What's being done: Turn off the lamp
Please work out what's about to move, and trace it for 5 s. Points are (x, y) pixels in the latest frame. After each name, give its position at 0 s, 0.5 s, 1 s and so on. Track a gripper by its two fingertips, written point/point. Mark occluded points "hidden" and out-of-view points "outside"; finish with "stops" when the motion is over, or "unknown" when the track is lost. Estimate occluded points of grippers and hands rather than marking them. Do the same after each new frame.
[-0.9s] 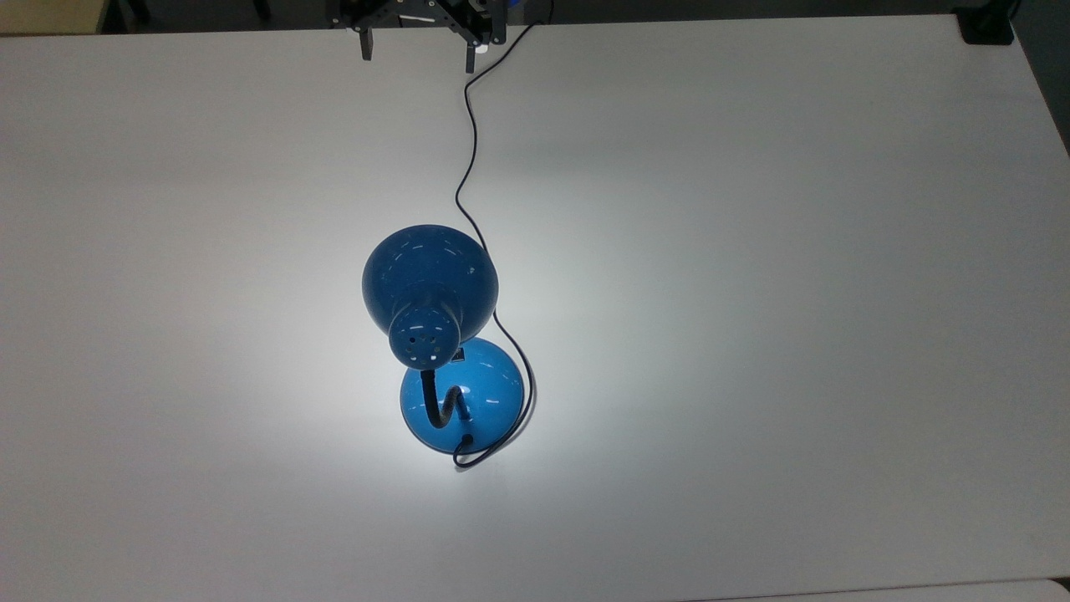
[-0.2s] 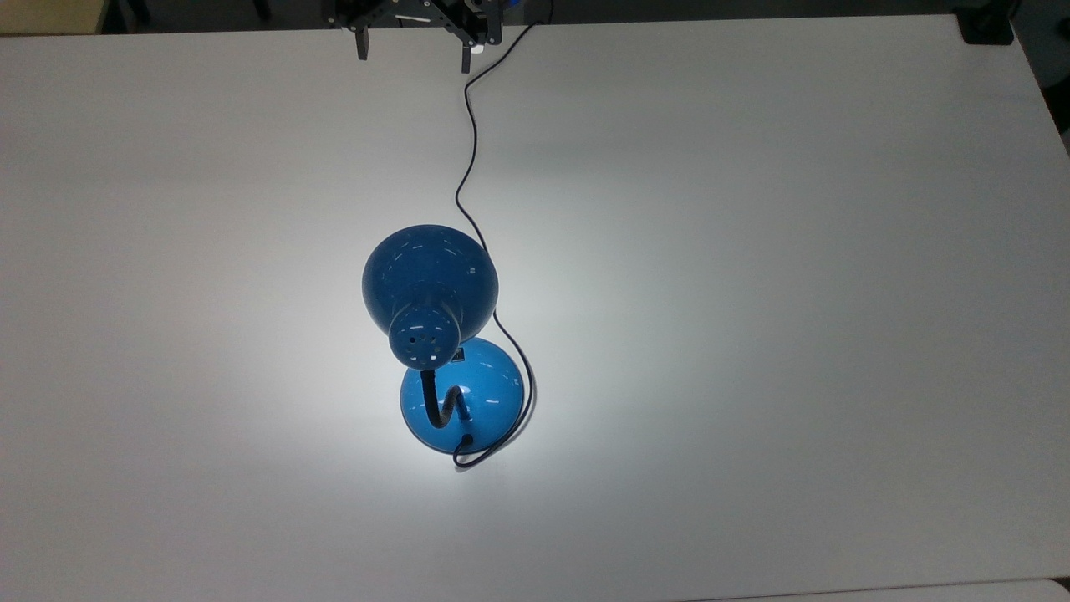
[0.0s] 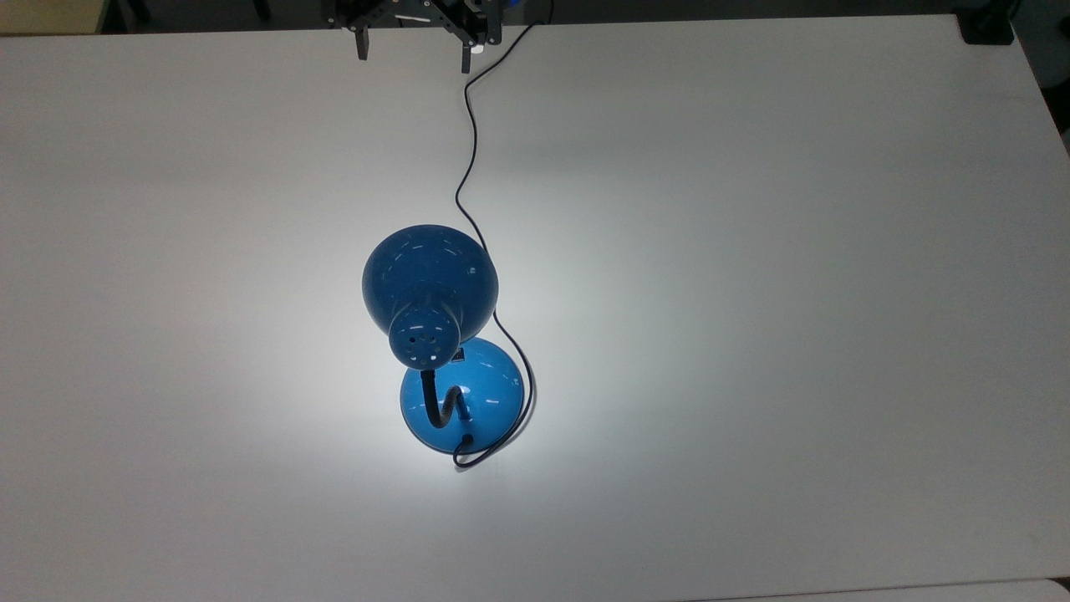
black two-finger robot gripper: (363, 59)/(465, 72) (377, 66)/(453, 75) (395, 76)/(437, 80) (408, 89)/(430, 92) (420, 126)/(429, 128) (432, 215)/(441, 216) (442, 306)/(450, 308) (450, 339)/(457, 341) (453, 347)/(460, 348) (453, 349)/(459, 351) (446, 329)/(453, 330)

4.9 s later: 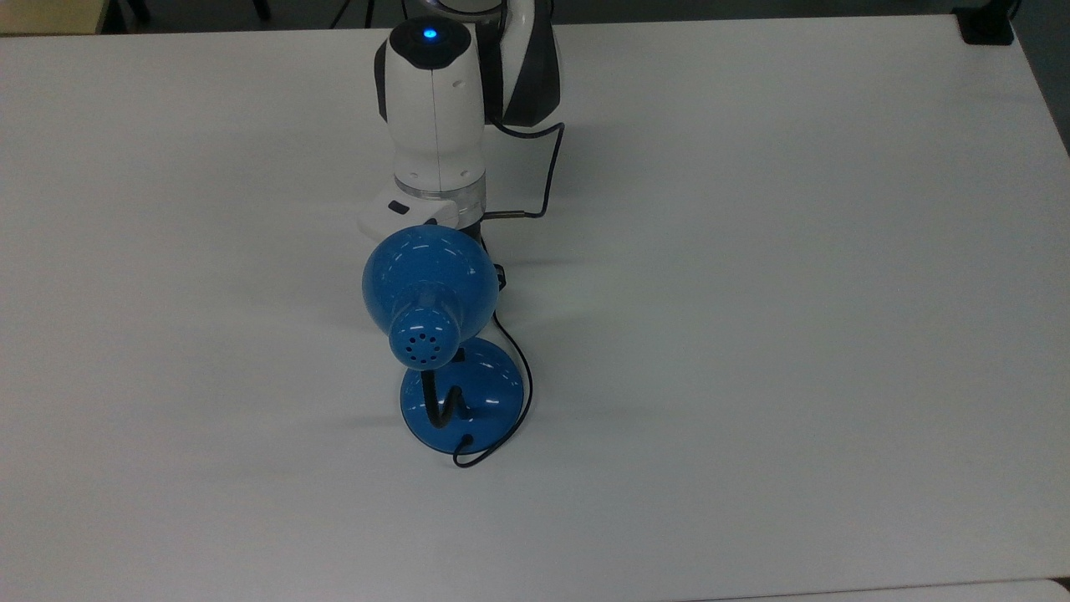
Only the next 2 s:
black two-finger robot gripper: (448, 341)/(455, 343) (434, 250)/(442, 251) (417, 150)/(424, 152) (400, 101)/(421, 103) (381, 83)/(452, 86)

